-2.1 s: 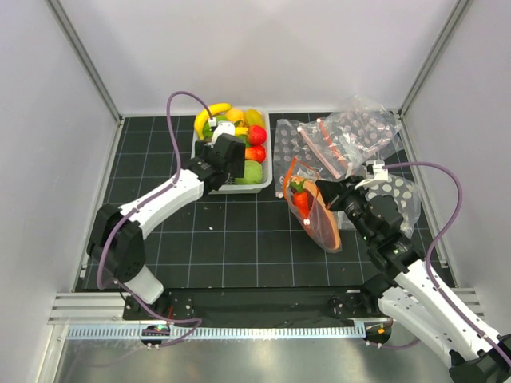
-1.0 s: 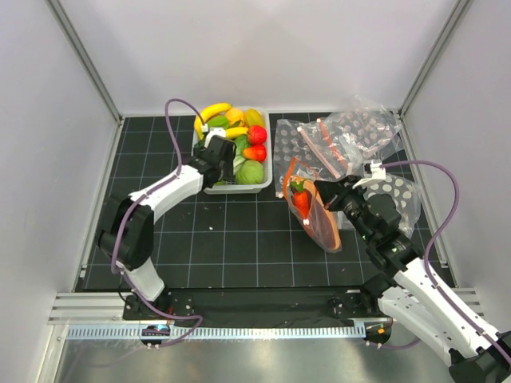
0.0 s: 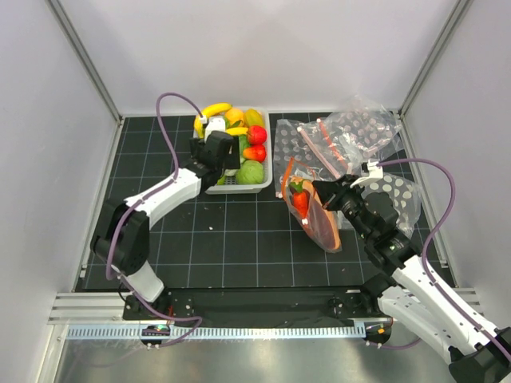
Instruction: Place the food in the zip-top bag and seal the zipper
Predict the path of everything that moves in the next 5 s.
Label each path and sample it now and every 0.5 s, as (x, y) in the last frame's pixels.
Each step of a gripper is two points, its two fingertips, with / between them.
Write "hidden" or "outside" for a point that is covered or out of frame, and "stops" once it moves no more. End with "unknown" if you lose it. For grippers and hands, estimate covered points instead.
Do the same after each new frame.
clear zip-top bag with orange zipper: (311, 207) (311, 207) (311, 207) (308, 209) (305, 220) (304, 221) (302, 218) (301, 217) (302, 216) (320, 200) (321, 205)
green and orange mango: hidden hidden (230, 141) (273, 181) (310, 204) (321, 236) (322, 237) (322, 237) (322, 237) (324, 230) (332, 233)
robot's left gripper: (204, 159)/(231, 157) (202, 151)/(225, 147) (223, 149)/(243, 147) (269, 175)/(286, 181) (310, 195)/(327, 209) (283, 184)/(310, 199) (249, 170)/(279, 180) (214, 164)/(245, 165) (212, 165)/(242, 163) (214, 165)/(243, 158) (221, 160)/(249, 156)
robot's right gripper: (315, 181)/(315, 181) (315, 182)/(315, 182) (313, 181)/(313, 181) (304, 183)/(304, 183) (317, 180)/(317, 180) (329, 178)/(329, 178) (313, 178)/(325, 178) (300, 184)/(312, 181) (300, 187)/(301, 187) (330, 180)/(331, 180) (326, 180)/(326, 180)

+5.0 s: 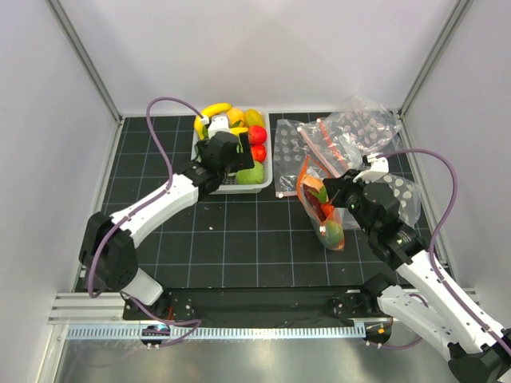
clear zip-top bag with orange zipper: (321, 205) (321, 205) (320, 205) (319, 205) (318, 205) (316, 207) (313, 208) (311, 209) (309, 209) (304, 210) (302, 211)
green and orange mango: (332, 234) (332, 234) (330, 234) (329, 234) (328, 234) (327, 234) (324, 233) (320, 232) (314, 233) (308, 236) (309, 238)
red-orange pear-shaped fruit: (255, 153) (255, 153) (255, 150) (257, 144) (255, 138) (271, 157) (298, 191) (307, 210) (308, 215) (302, 212) (300, 215)
robot's left gripper: (221, 160)/(249, 155) (228, 152)/(248, 139) (245, 151)/(255, 138) (248, 146)/(252, 142) (240, 134)/(244, 131) (253, 148)/(257, 145) (280, 176)/(286, 177) (298, 197)/(304, 200) (292, 191)/(314, 204) (258, 173)/(284, 181) (277, 191)/(278, 192)
robot's right gripper: (326, 180)/(326, 180) (325, 180)/(325, 180) (326, 180)/(326, 180) (325, 181)/(325, 181) (322, 180)/(323, 180) (317, 180)/(317, 180) (313, 182)/(313, 182) (310, 185)/(310, 185) (312, 183)/(313, 183) (311, 184)/(311, 184) (304, 186)/(304, 186)

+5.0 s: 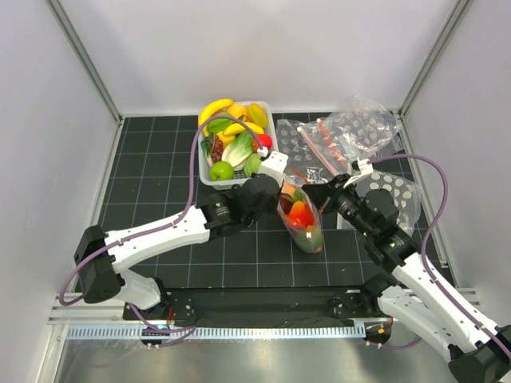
clear zip-top bag with orange zipper: (302, 211) (279, 205) (270, 207) (262, 206) (257, 204) (250, 202) (251, 225) (284, 248) (276, 246) (278, 247) (278, 250)
green and orange mango: (309, 238) (290, 233) (279, 234) (268, 233) (265, 232) (258, 231) (261, 248) (295, 251) (268, 244) stops
red-orange pear-shaped fruit: (300, 215) (276, 211) (267, 212) (256, 212) (255, 209) (249, 208) (248, 225) (274, 247) (250, 237) (248, 240) (248, 243)
robot's left gripper: (277, 191)/(278, 192) (256, 178)/(257, 178) (248, 176)/(248, 176) (237, 174)/(237, 174) (232, 173)/(232, 173) (228, 172)/(228, 172) (220, 173)/(233, 171) (213, 175)/(237, 183) (245, 187)/(257, 209) (268, 204)/(272, 226) (271, 213)/(273, 230)
robot's right gripper: (304, 186)/(304, 186) (279, 194)/(284, 192) (263, 208)/(274, 198) (250, 225)/(263, 207) (257, 231)/(269, 209) (241, 260)/(255, 235) (258, 229)/(258, 229) (271, 225)/(271, 225) (272, 236)/(272, 236) (278, 236)/(278, 236) (279, 237)/(279, 237)

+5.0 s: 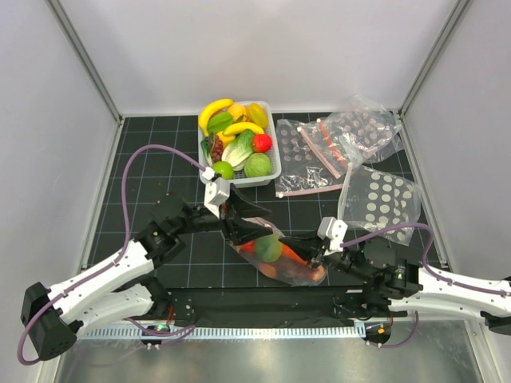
clear zip-top bag with orange zipper: (278, 250) (279, 250) (279, 251) (279, 252) (275, 252) (271, 253) (278, 246) (298, 237) (313, 221) (289, 202) (264, 195)
green and orange mango: (267, 248) (270, 247) (271, 247) (273, 247) (270, 248) (270, 252) (286, 245) (307, 235) (320, 219) (300, 202) (278, 195)
red-orange pear-shaped fruit: (248, 243) (250, 242) (250, 243) (250, 246) (246, 248) (245, 252) (258, 249) (277, 239) (289, 214) (269, 198) (245, 192)
robot's left gripper: (271, 213)/(273, 230) (273, 217)/(274, 230) (275, 220)/(276, 225) (277, 221)/(278, 230) (278, 225)/(278, 228) (283, 229)/(283, 231) (286, 226)/(286, 228) (287, 217)/(287, 219) (267, 190)/(269, 191) (235, 179)/(237, 179) (214, 174)/(217, 174)
robot's right gripper: (279, 236)/(279, 236) (283, 233)/(283, 233) (278, 236)/(278, 236) (283, 234)/(283, 233) (280, 237)/(283, 231) (277, 237)/(279, 233) (297, 223)/(297, 223) (337, 204)/(337, 204) (358, 196)/(359, 196) (326, 173)/(326, 173) (297, 166)/(300, 166)

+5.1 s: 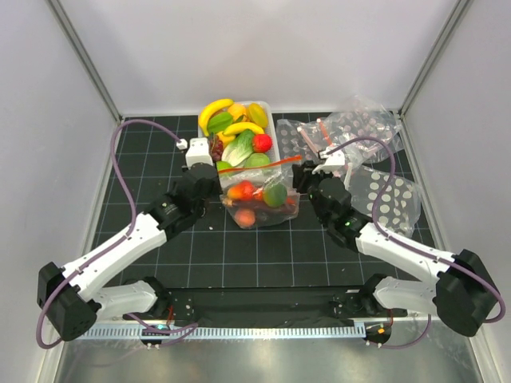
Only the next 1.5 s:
robot's left gripper: (209, 175)/(217, 174) (195, 175)/(225, 172) stops
robot's right gripper: (295, 165)/(303, 164) (299, 161)/(326, 162) (306, 163)/(333, 166) (316, 159)/(342, 165)

